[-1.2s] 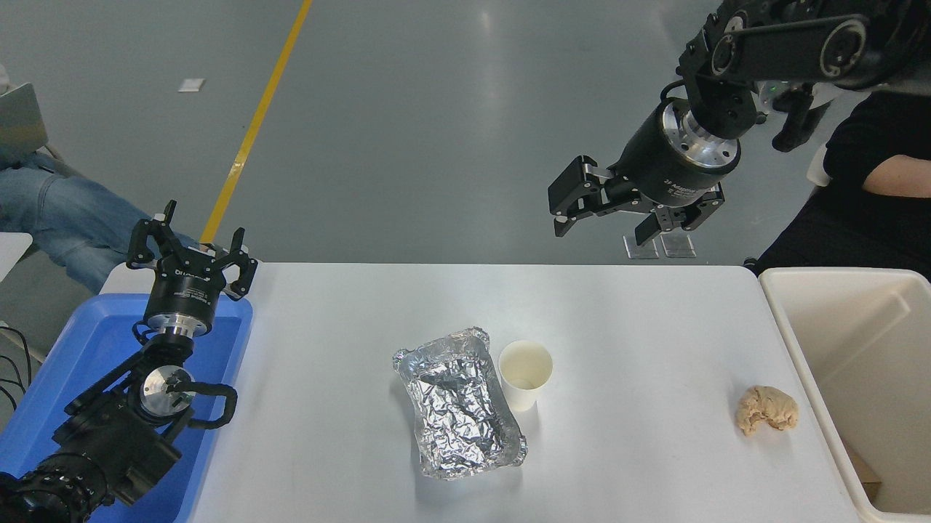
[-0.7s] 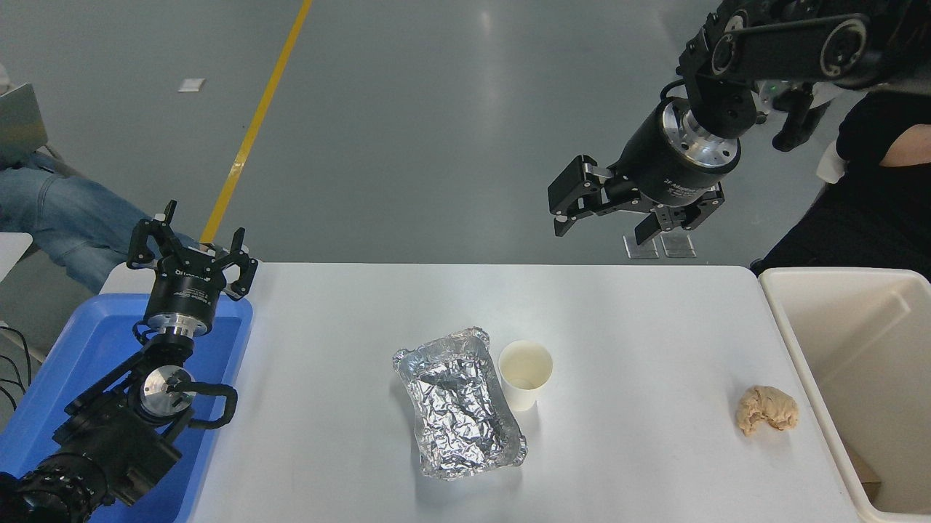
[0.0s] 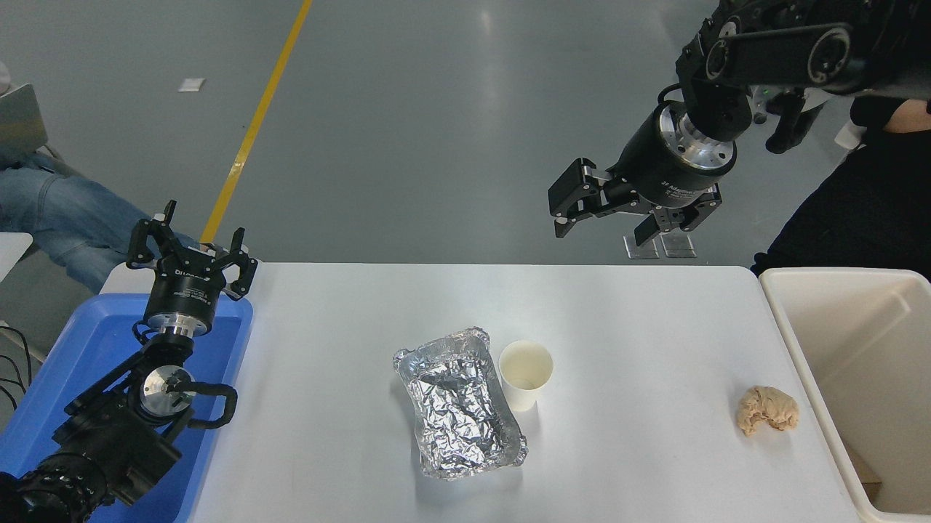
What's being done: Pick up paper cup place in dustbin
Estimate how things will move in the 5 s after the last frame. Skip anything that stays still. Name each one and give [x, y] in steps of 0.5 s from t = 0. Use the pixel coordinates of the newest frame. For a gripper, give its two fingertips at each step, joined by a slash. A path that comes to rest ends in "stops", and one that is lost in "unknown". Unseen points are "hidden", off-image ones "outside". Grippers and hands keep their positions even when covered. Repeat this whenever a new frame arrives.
white paper cup: [525, 373] [525, 373] [525, 373] [525, 373] [525, 373] [525, 373] [526, 373] [528, 372] [527, 327] [525, 271] [523, 179]
aluminium foil tray: [458, 404] [458, 404] [458, 404] [458, 404] [458, 404] [458, 404] [458, 404] [458, 404] [450, 408] [441, 413] [441, 413]
robot's right gripper: [567, 233]/[641, 240] [565, 227]/[639, 235] [545, 265]/[614, 274] [538, 306]/[597, 318] [546, 350]/[602, 361] [546, 366]/[601, 379] [550, 365]/[597, 378] [554, 377]/[554, 377] [544, 364]/[544, 364] [548, 268]/[548, 268] [556, 154]/[556, 154]

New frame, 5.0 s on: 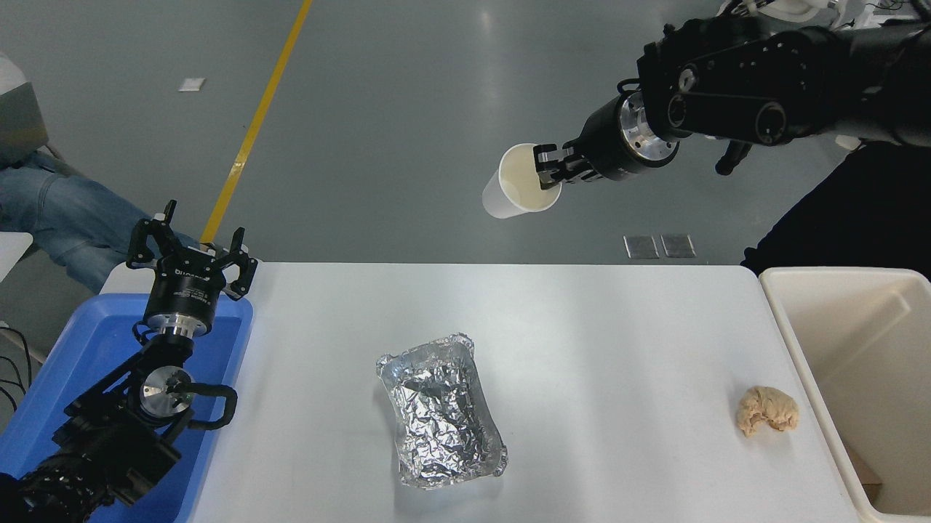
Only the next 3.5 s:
white paper cup: [521, 182] [604, 84] [777, 27] [919, 196] hidden hidden hidden hidden
robot's right gripper: [556, 156]/[556, 156] [634, 88]/[634, 88] [846, 38]/[846, 38] outside outside outside [842, 249]/[880, 295] [623, 192]/[673, 216]

